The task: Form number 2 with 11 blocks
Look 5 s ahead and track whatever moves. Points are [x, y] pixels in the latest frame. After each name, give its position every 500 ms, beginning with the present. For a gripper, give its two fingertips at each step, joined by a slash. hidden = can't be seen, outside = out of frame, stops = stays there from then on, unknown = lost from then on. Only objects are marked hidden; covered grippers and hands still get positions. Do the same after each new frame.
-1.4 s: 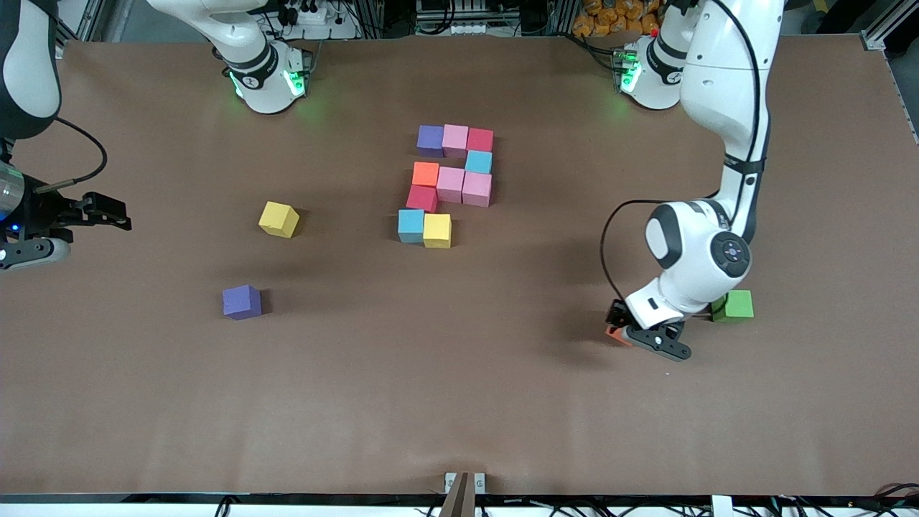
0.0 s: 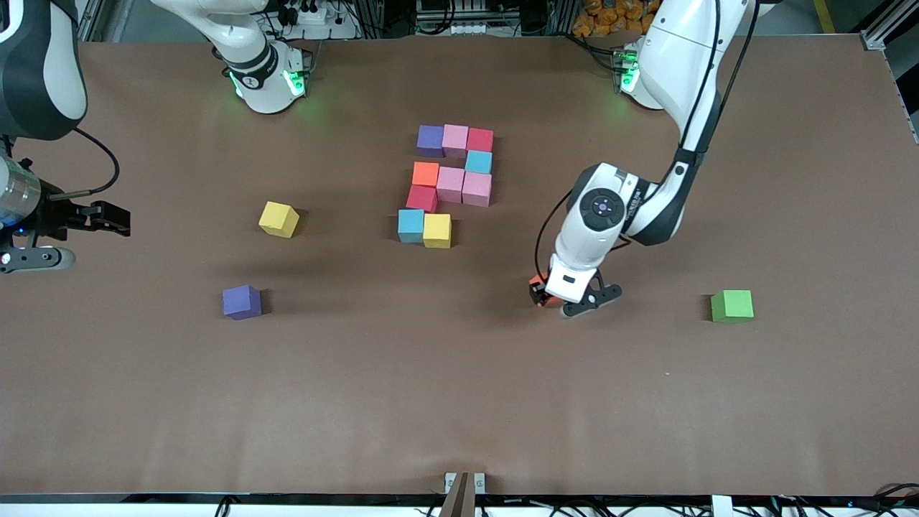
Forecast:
orange block: [546, 290] [517, 276] [495, 256] [486, 244] [479, 240] [482, 238] [481, 237] [474, 239] [470, 238] stops
robot's left gripper: [541, 302]/[561, 294] [519, 292]/[535, 278] [498, 267]/[510, 249] [491, 256]/[501, 237] [485, 252]/[491, 231] [494, 251]/[498, 230] [492, 250]/[495, 229] [482, 252]/[484, 231] [478, 251]/[479, 229] stops
robot's right gripper: [68, 235]/[126, 231] [87, 233]/[141, 230] [112, 211]/[165, 210] [118, 202]/[171, 202] [99, 209]/[155, 209] [102, 218]/[158, 217] [88, 219]/[146, 218] [66, 212]/[127, 211] [61, 212]/[122, 212] [59, 213]/[120, 213] [54, 214]/[114, 216]

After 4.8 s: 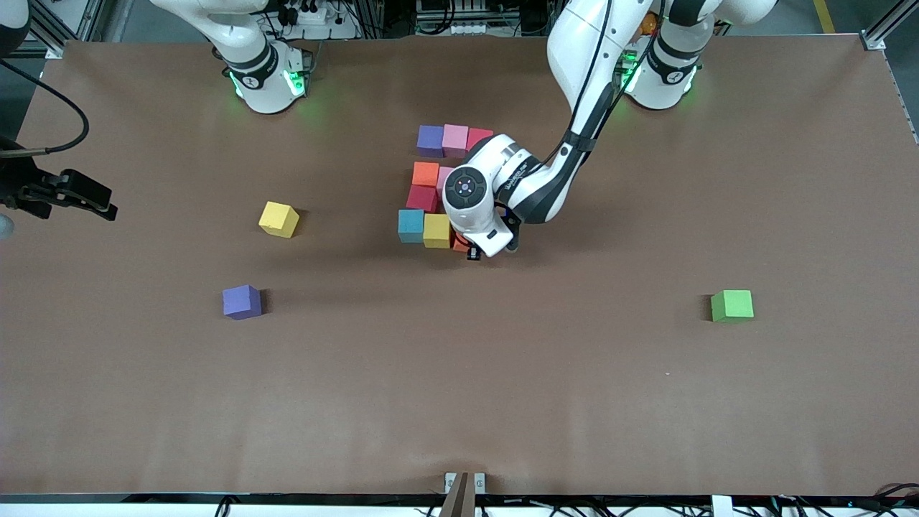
robot's left gripper: [477, 249]/[477, 228] [472, 252]/[474, 218] [454, 246]/[463, 211] [470, 261]/[491, 228] [520, 289]/[548, 257] [595, 303]/[630, 274] [666, 287]/[711, 267] [740, 236]/[794, 224] [754, 208]/[810, 195] [749, 188]/[812, 186] [739, 186]/[803, 187]

